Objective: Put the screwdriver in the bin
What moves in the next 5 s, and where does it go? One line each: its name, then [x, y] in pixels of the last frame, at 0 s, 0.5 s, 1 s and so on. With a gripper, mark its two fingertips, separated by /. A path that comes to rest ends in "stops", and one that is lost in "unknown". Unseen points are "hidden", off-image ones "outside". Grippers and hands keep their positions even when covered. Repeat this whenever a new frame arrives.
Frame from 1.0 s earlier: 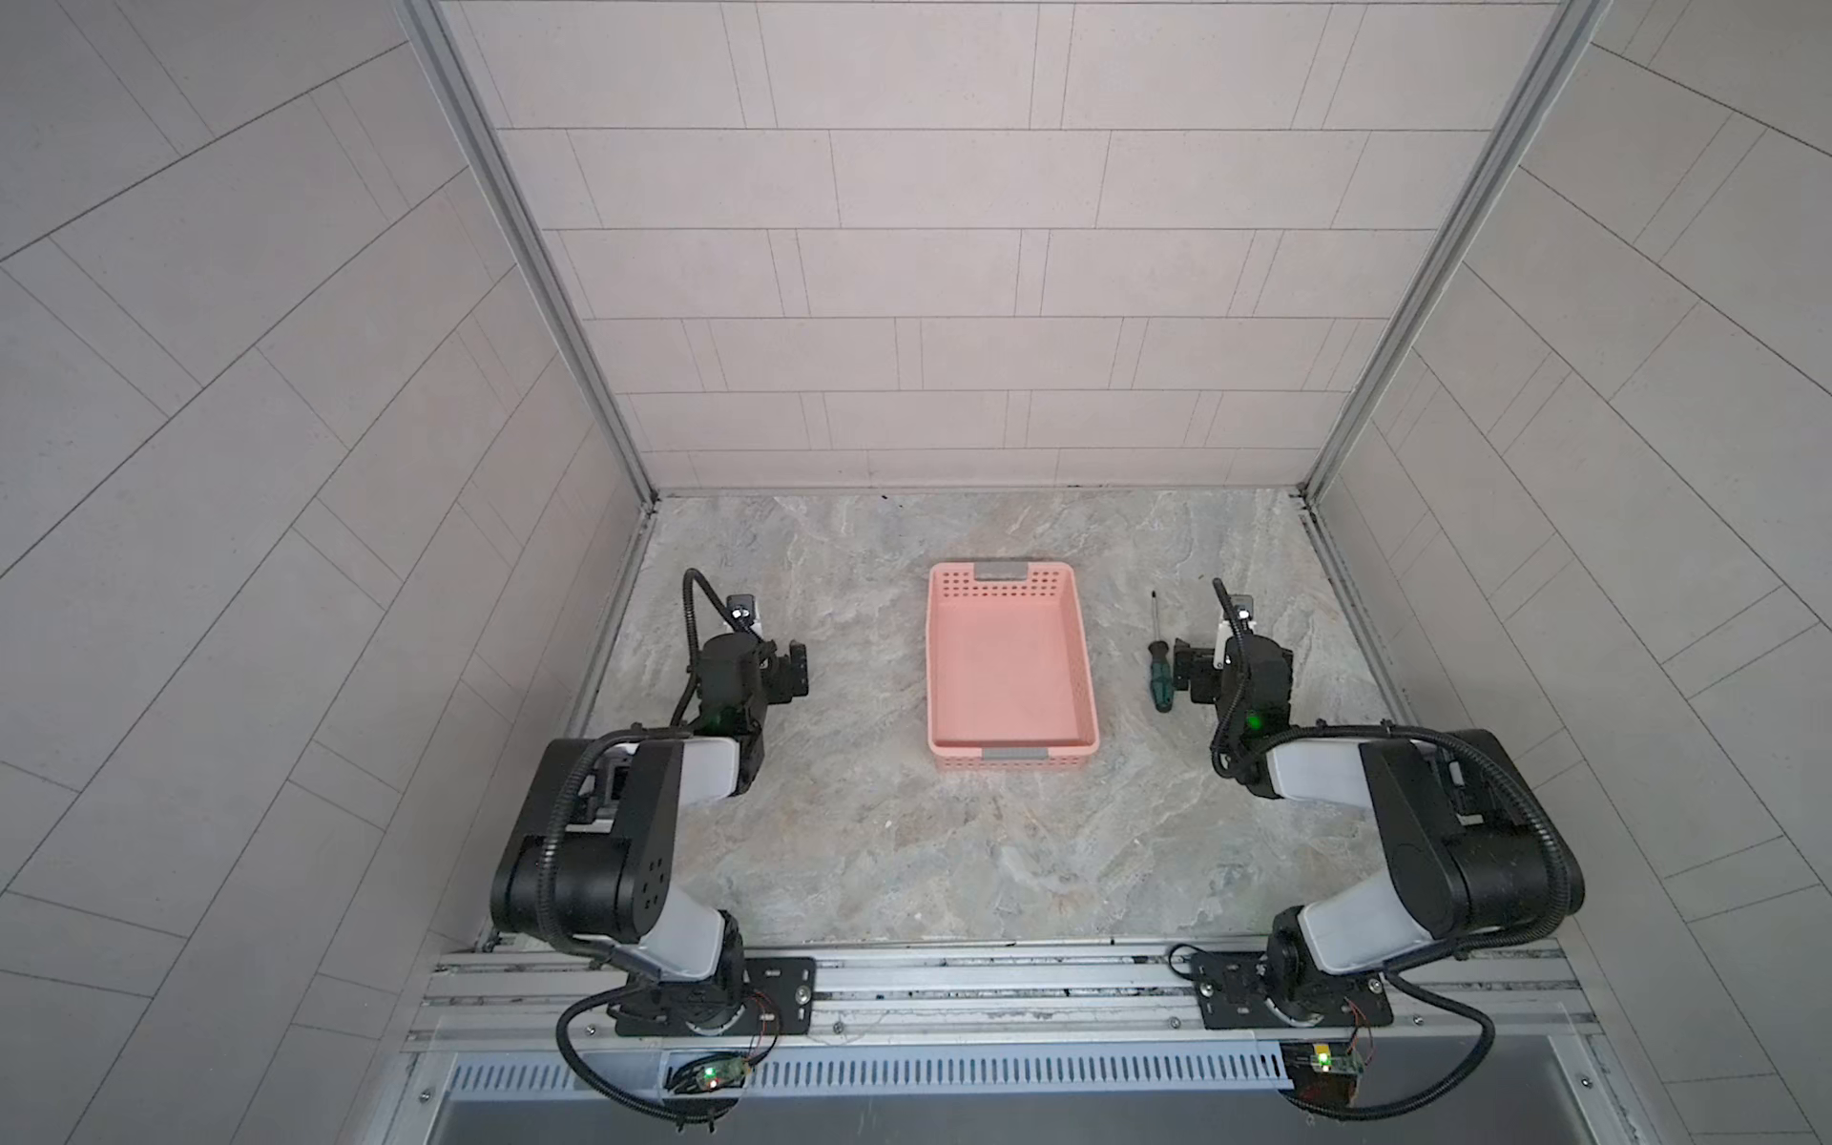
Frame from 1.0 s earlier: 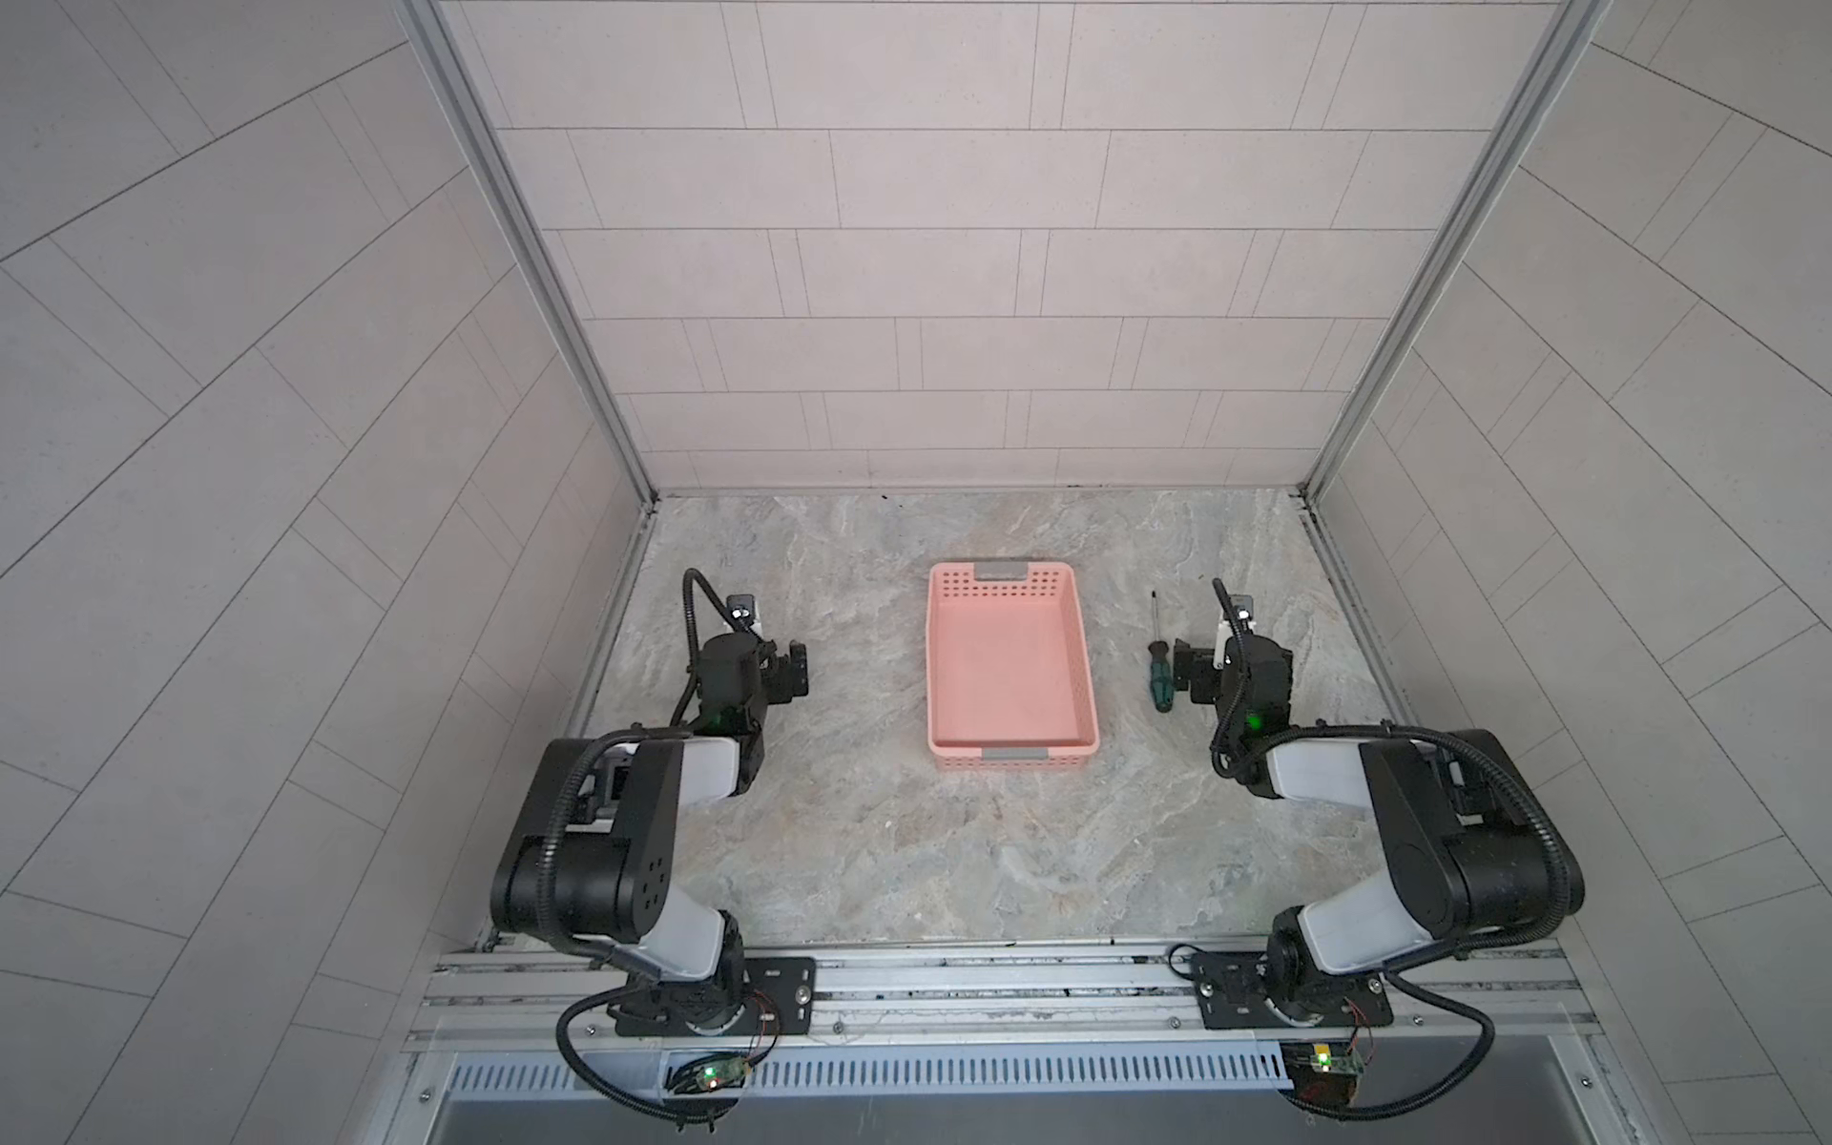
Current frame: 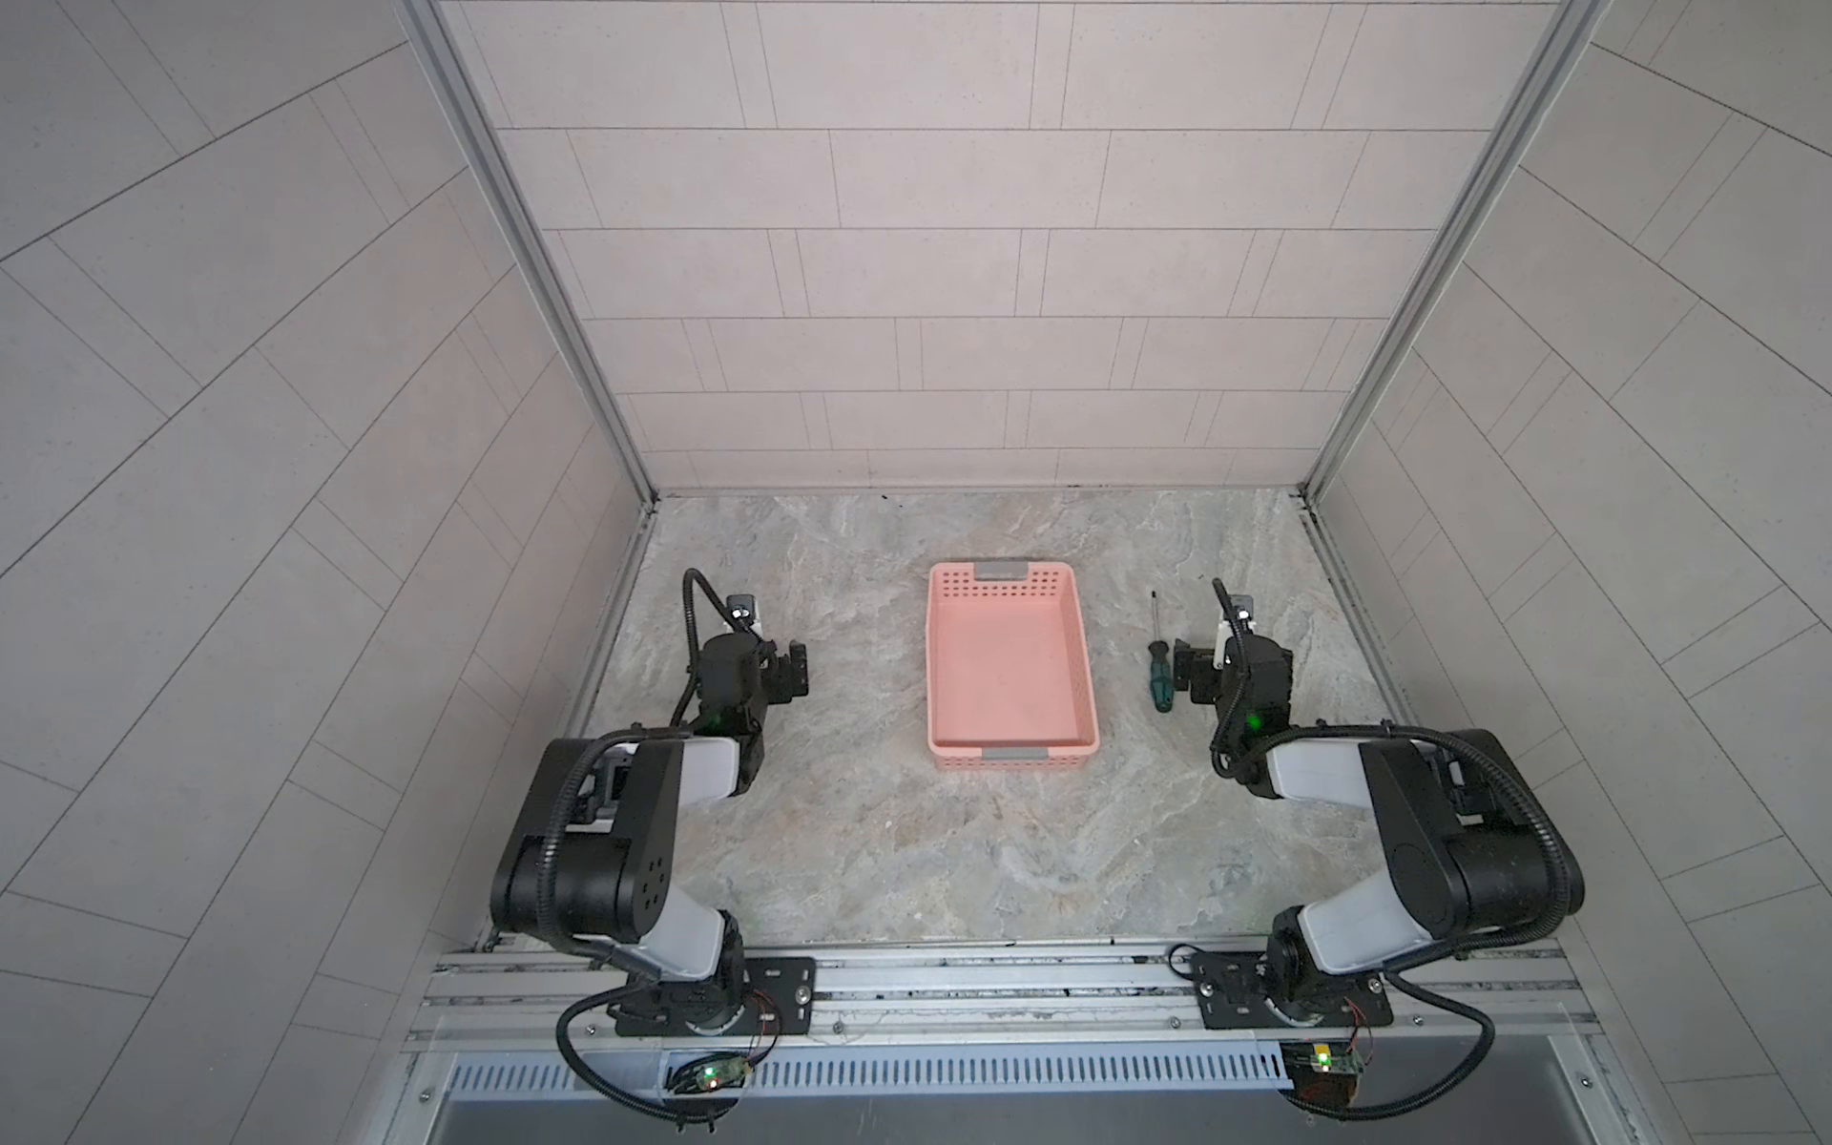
green-handled screwdriver: [1159, 661] [1159, 661] [1159, 661] [1159, 661] [1159, 661] [1159, 661] [1159, 661] [1162, 658] [1145, 596] [1016, 647] [1011, 661]
left gripper: [801, 650]/[804, 687] [799, 650]/[802, 687] [790, 562]/[799, 605] [819, 570]/[827, 615] [816, 584]/[821, 633] [810, 584]/[816, 633] stops
right gripper: [1177, 647]/[1177, 684] [1188, 638]/[1185, 675] [1191, 583]/[1188, 622] [1162, 610]/[1171, 644] [1142, 661]/[1174, 673] [1142, 670]/[1174, 676] [1147, 672]/[1171, 676] [1151, 673]/[1174, 675] [1136, 618]/[1159, 618] [1011, 664]/[1036, 658] [1002, 678]/[1028, 670]

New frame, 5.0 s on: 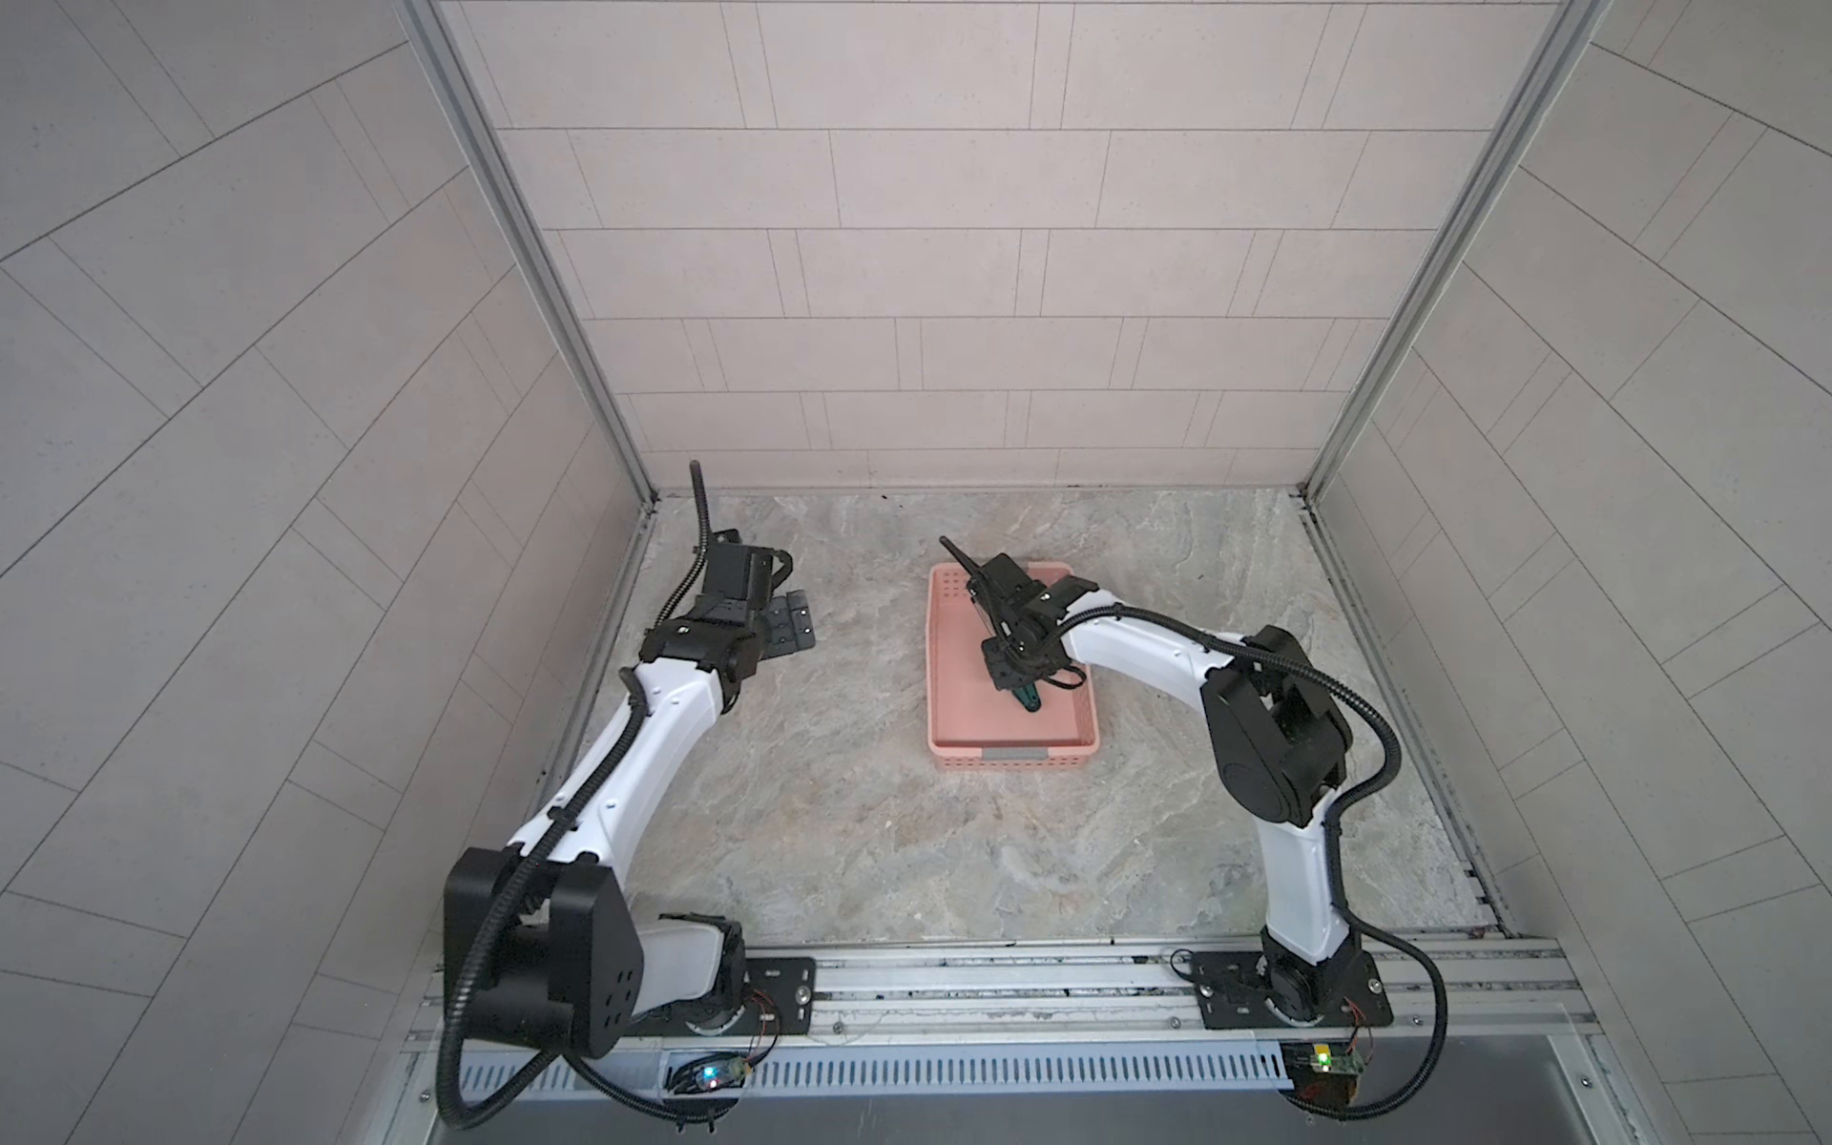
left gripper: [804, 595]/[813, 641] [796, 595]/[804, 644] [791, 600]/[798, 647] [792, 633]/[796, 674] [795, 641]/[798, 681] stops
right gripper: [1002, 678]/[1028, 670] [1009, 640]/[1037, 646] [1069, 581]/[1077, 620] [1174, 649]/[1174, 687] stops

